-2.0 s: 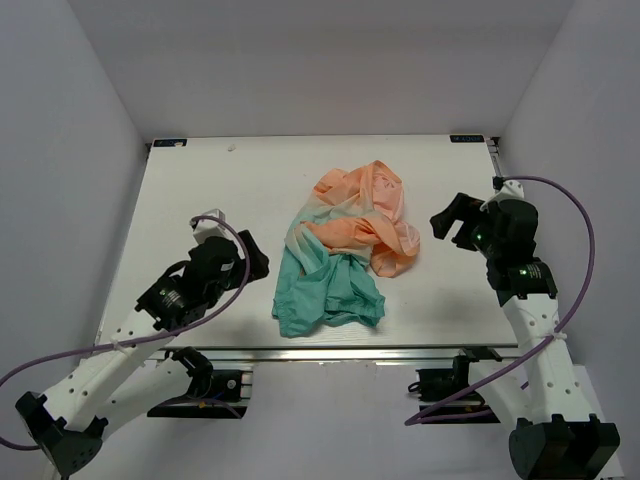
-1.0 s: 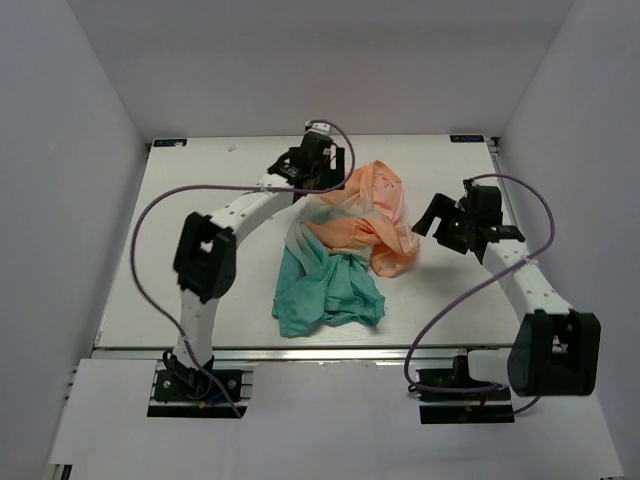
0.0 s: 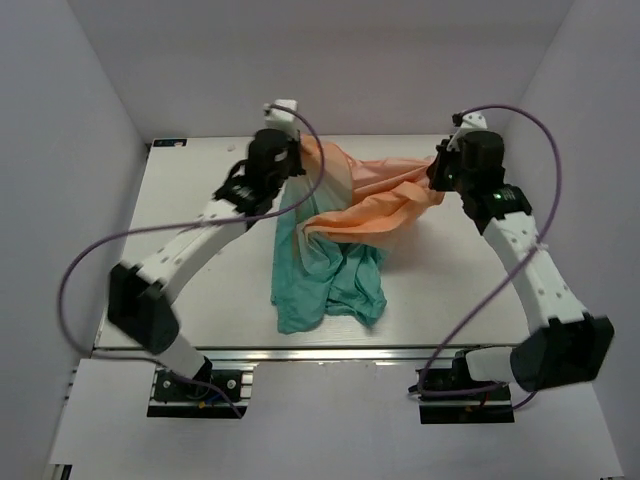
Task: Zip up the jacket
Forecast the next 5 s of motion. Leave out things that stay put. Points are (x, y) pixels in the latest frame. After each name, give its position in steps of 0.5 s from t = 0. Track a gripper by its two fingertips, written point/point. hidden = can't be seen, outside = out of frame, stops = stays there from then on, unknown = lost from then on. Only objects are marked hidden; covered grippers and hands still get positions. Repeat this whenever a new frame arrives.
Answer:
orange and teal jacket: (343, 225) (335, 180) (346, 235) (346, 244) (346, 239) (346, 239) (346, 239) (347, 237) (347, 237) (345, 232) (345, 231)
robot's left gripper: (298, 148)/(298, 148) (187, 128)/(187, 128) (209, 101)/(209, 101) (252, 172)/(277, 167) (240, 188)/(271, 180) (234, 264)/(262, 251) (235, 265)/(263, 252) (239, 263)/(267, 250) (244, 262)/(272, 249) (240, 259)/(268, 247) (236, 270)/(264, 256)
robot's right gripper: (428, 171)/(428, 171) (488, 134)/(488, 134) (473, 91)/(473, 91) (381, 132)/(399, 133) (415, 208)/(446, 216) (435, 277)/(455, 285) (452, 288)/(452, 288) (447, 278)/(462, 284) (457, 296)/(457, 296) (421, 246)/(421, 246) (324, 301)/(325, 300)

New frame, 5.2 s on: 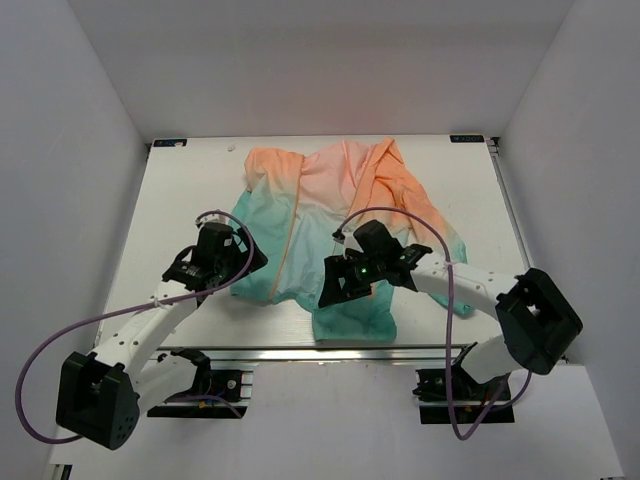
orange and teal jacket: (345, 231) (345, 230) (346, 221) (347, 213) stops
robot's left gripper: (237, 272)/(264, 258) (248, 277)/(274, 265) (257, 269)/(283, 257) (253, 266)/(280, 255) (248, 282)/(275, 271) (246, 283)/(274, 272) (247, 285)/(275, 274) (246, 282)/(275, 273) (242, 284)/(272, 276) (257, 283)/(286, 283) (262, 269)/(295, 271)
robot's right gripper: (318, 304)/(336, 301) (344, 319)/(366, 317) (372, 252)/(395, 256) (362, 247)/(389, 240) (371, 292)/(391, 283) (378, 297)/(391, 292) (381, 299)/(381, 299) (367, 259)/(367, 259) (363, 256)/(363, 256) (362, 264)/(362, 264) (365, 265)/(365, 265)

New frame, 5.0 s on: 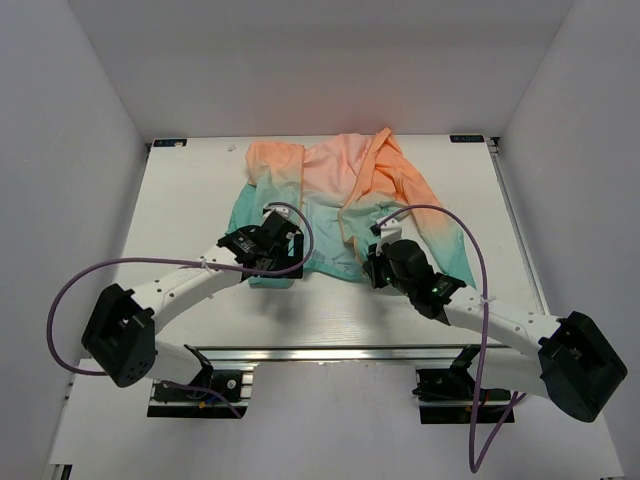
robot's left gripper: (262, 269)/(295, 271) (266, 274)/(294, 278) (272, 274)/(290, 277) (277, 277)/(288, 279) (281, 279)/(281, 279) (289, 249)/(289, 249) (310, 240)/(310, 240) (313, 225)/(313, 225) stops
robot's right gripper: (364, 265)/(364, 265) (366, 264)/(366, 264) (367, 265)/(367, 265) (368, 265)/(368, 265) (370, 264)/(370, 264) (387, 256)/(387, 256) (348, 248)/(348, 248) (334, 233)/(334, 233) (328, 230)/(328, 230) stops

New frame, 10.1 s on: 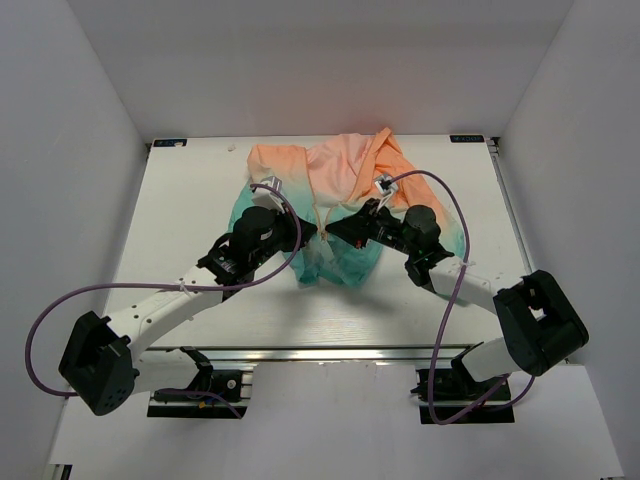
robot's right gripper: (327, 225)/(327, 225) (327, 222)/(327, 222) (328, 219)/(328, 219) (329, 219)/(329, 219) (331, 233)/(331, 233) (328, 239)/(328, 239) (327, 233)/(327, 233) (327, 230)/(327, 230) (328, 225)/(328, 225) (330, 229)/(330, 229) (329, 230)/(329, 230)

